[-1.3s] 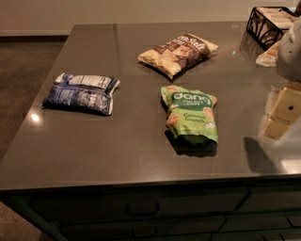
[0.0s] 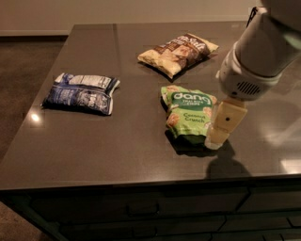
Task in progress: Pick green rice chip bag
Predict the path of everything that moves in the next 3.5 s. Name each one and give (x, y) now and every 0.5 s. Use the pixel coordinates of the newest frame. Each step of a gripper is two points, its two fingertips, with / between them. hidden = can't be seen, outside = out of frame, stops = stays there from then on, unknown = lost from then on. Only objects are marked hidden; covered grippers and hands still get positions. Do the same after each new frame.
green rice chip bag: (190, 116) (190, 116) (190, 116) (190, 116) (190, 116) (190, 115) (195, 104) (200, 90)
robot gripper: (212, 147)/(215, 120) (194, 150)/(199, 123) (183, 155)/(190, 127) (179, 157)/(185, 131) (181, 149)/(185, 134) (183, 142)/(186, 134) (192, 129)/(193, 122) (199, 112)/(200, 106)

